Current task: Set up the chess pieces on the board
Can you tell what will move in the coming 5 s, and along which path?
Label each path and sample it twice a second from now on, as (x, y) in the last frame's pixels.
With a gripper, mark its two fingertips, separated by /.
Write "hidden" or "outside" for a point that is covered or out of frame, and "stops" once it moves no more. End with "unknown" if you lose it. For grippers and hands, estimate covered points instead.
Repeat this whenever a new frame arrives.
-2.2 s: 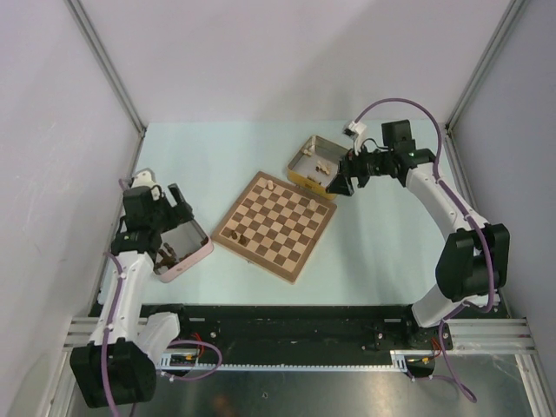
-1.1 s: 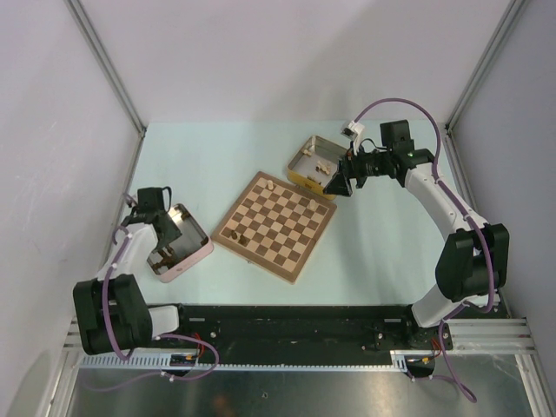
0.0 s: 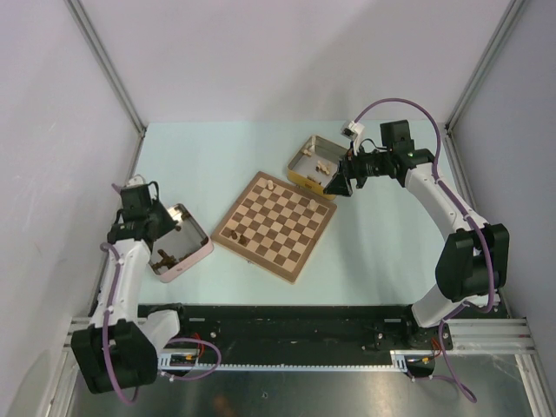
small dark chess piece: (177, 228) (225, 223) (252, 233) (264, 240) (267, 246) (270, 251) (267, 249) (261, 245) (255, 242) stops
robot's left gripper: (171, 224)/(173, 222) (220, 217)/(222, 217) (253, 229)/(256, 230) (263, 234)/(266, 235) (269, 242)/(272, 243) (271, 244)/(274, 245) (268, 243)/(271, 244) (260, 238)/(263, 238) (255, 235)/(258, 235) stops

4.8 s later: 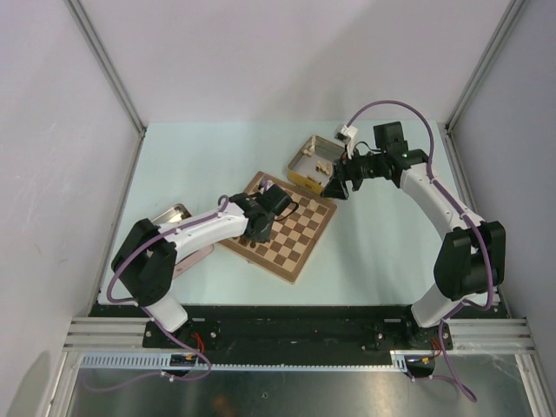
tall dark chess piece: hidden hidden hidden hidden (170, 260) (170, 260) (170, 260) (180, 247) (208, 225) (242, 234) (259, 239)
robot's left gripper: (253, 236)/(257, 237) (250, 236)/(259, 239) (240, 224)/(267, 230) (171, 215)/(201, 203) (165, 246)/(185, 229) (159, 258)/(171, 245) (166, 258)/(169, 255) (169, 240)/(172, 238) (201, 219)/(204, 219) (239, 230)/(242, 230) (260, 235)/(264, 236)
robot's right gripper: (320, 194)/(329, 181) (320, 195)/(329, 181) (320, 195)/(329, 181) (319, 196)/(328, 182) (319, 196)/(328, 182) (322, 195)/(330, 182) (322, 195)/(331, 181) (323, 195)/(331, 181) (322, 195)/(331, 181) (317, 200)/(325, 185) (313, 203)/(321, 188)

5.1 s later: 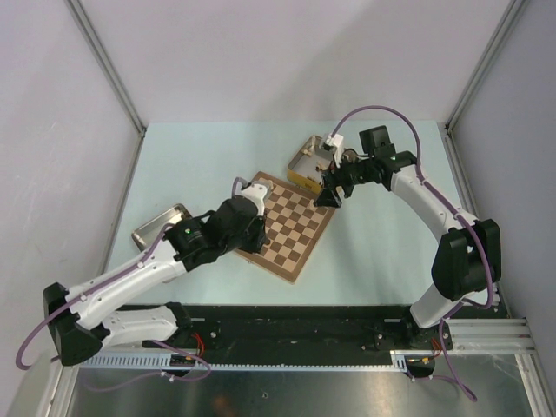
tall dark chess piece: (264, 241) (272, 250) hidden hidden hidden hidden hidden hidden hidden hidden hidden
robot's left gripper: (263, 237)/(266, 238) (273, 242)/(277, 244) (277, 246)/(280, 247) (278, 246)/(281, 248) (277, 246)/(281, 248) (276, 243)/(279, 244) (268, 238)/(271, 240) (264, 240)/(267, 241) stops

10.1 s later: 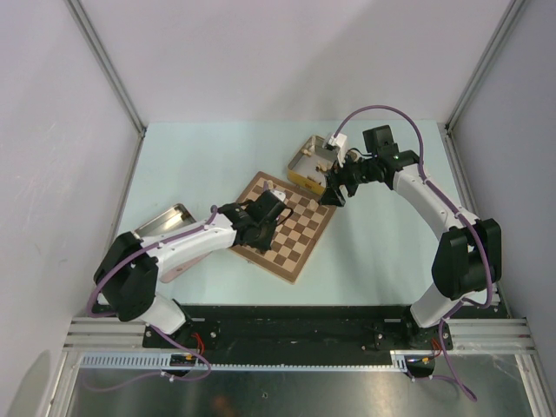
robot's left gripper: (261, 242)/(266, 244) (262, 242)/(265, 243) (262, 242)/(265, 243) (261, 242)/(264, 243) (259, 242)/(265, 245) (255, 239)/(270, 244) (231, 216)/(262, 222) (165, 225)/(193, 213) (168, 231)/(193, 218) (170, 225)/(194, 212) (169, 214)/(192, 200)
robot's right gripper: (318, 202)/(326, 186) (318, 202)/(326, 186) (318, 202)/(326, 186) (318, 203)/(326, 186) (317, 203)/(325, 187) (317, 203)/(325, 187) (317, 203)/(325, 187) (317, 204)/(325, 188) (319, 202)/(328, 187) (335, 196)/(345, 183) (337, 172)/(348, 161)

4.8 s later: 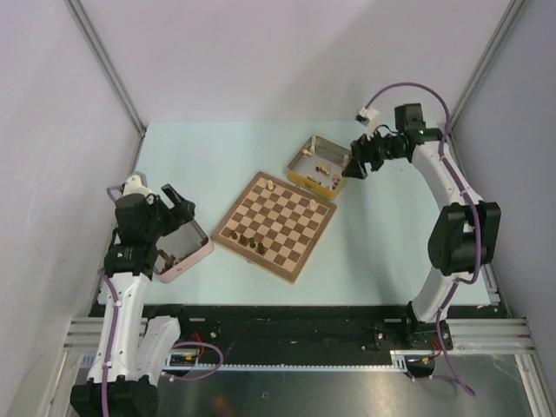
light wooden chess piece: (328, 169) (328, 169) (328, 169) (328, 168) (329, 163) (330, 154) hidden (287, 193) (282, 189) (276, 186) (276, 188)
robot's right gripper: (342, 175)/(353, 163) (332, 165)/(343, 157) (325, 162)/(334, 156) (326, 164)/(329, 162) (327, 162)/(329, 161) (327, 139)/(328, 138) (290, 182)/(291, 181) (289, 190)/(290, 189) (279, 182)/(280, 181) (276, 184)/(277, 183) (275, 186)/(276, 185)

